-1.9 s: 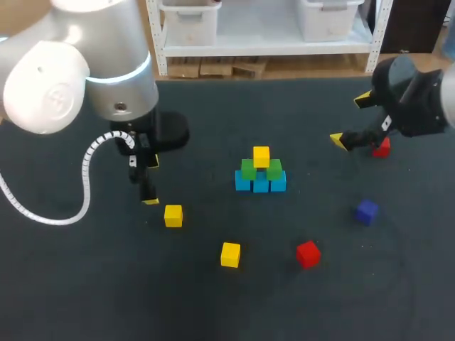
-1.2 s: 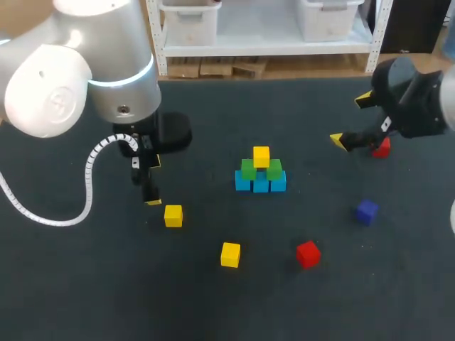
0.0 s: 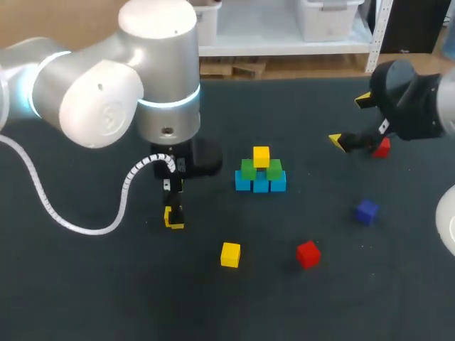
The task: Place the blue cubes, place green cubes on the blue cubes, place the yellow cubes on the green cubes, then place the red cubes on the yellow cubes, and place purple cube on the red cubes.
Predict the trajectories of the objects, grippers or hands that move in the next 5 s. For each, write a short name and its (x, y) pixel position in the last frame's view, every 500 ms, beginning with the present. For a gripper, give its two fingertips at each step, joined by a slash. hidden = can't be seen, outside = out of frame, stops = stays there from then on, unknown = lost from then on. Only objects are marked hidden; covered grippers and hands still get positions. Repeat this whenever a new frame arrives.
yellow cube: (173, 216) (173, 216) (175, 215) (183, 193) (202, 178) (221, 163) (240, 148) (242, 151) (243, 154) (245, 156) (245, 157)
robot's left gripper: (178, 191)/(178, 224) (172, 198)/(171, 230) (174, 207)/(174, 219) (182, 187)/(181, 198) (201, 155)/(201, 166) (224, 140)/(223, 151) (239, 141)/(238, 151) (239, 147)/(239, 158) (241, 149)/(240, 159) (244, 148)/(243, 159) (244, 150)/(244, 160)

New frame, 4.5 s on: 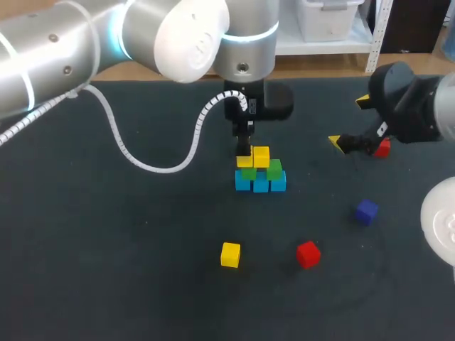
robot's left gripper: (244, 148)/(243, 159) (244, 150)/(244, 160) (244, 150)/(244, 161) (245, 142)/(244, 168) (244, 147)/(244, 162) (245, 150)/(245, 160) (245, 145)/(245, 165) (245, 144)/(244, 166) (245, 150)/(245, 160) (246, 144)/(245, 167) (245, 147)/(245, 164)

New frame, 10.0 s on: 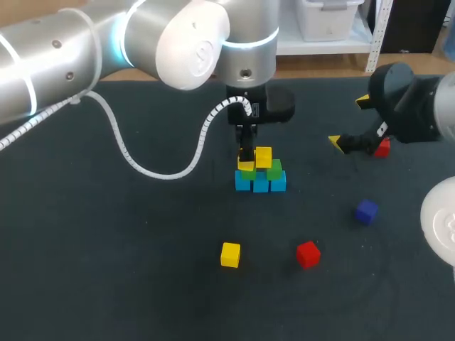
robot's left gripper: (246, 150)/(246, 164) (245, 152)/(246, 162) (246, 152)/(246, 163) (245, 146)/(247, 170) (240, 139)/(245, 171) (224, 138)/(230, 171) (213, 159)/(217, 194) (208, 193)/(206, 232) (223, 217)/(215, 256) (237, 229)/(229, 266) (236, 239)/(234, 253)

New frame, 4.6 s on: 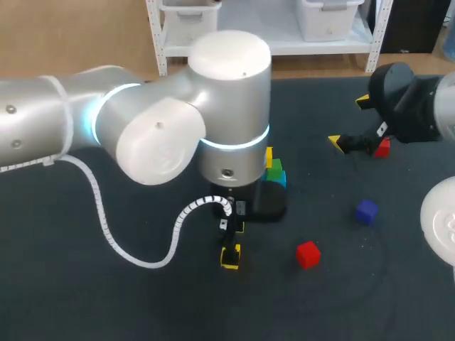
yellow cube: (230, 255) (234, 245) (246, 235) (263, 223) (280, 212) (311, 221) (336, 228) (346, 229) stops
robot's left gripper: (238, 230)/(231, 266) (237, 238)/(235, 251) (247, 228)/(243, 241) (268, 210)/(263, 224) (285, 205)/(280, 218) (298, 200)/(290, 217) (279, 182)/(263, 224) (196, 177)/(195, 224) (132, 147)/(141, 192) (124, 119)/(137, 164) (107, 115)/(127, 157)

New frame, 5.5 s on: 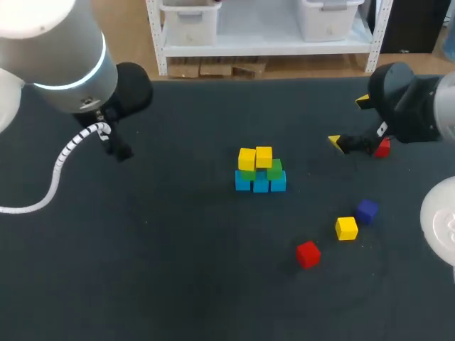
robot's left gripper: (105, 112)/(124, 153) (104, 105)/(130, 142) (96, 93)/(130, 123) stops
robot's right gripper: (334, 140)/(360, 106) (334, 140)/(360, 106) (334, 140)/(360, 106) (334, 140)/(360, 106) (334, 140)/(360, 106) (337, 150)/(356, 111) (353, 175)/(355, 130) (357, 213)/(351, 170) (359, 243)/(351, 203) (355, 251)/(344, 212) (353, 251)/(343, 218)

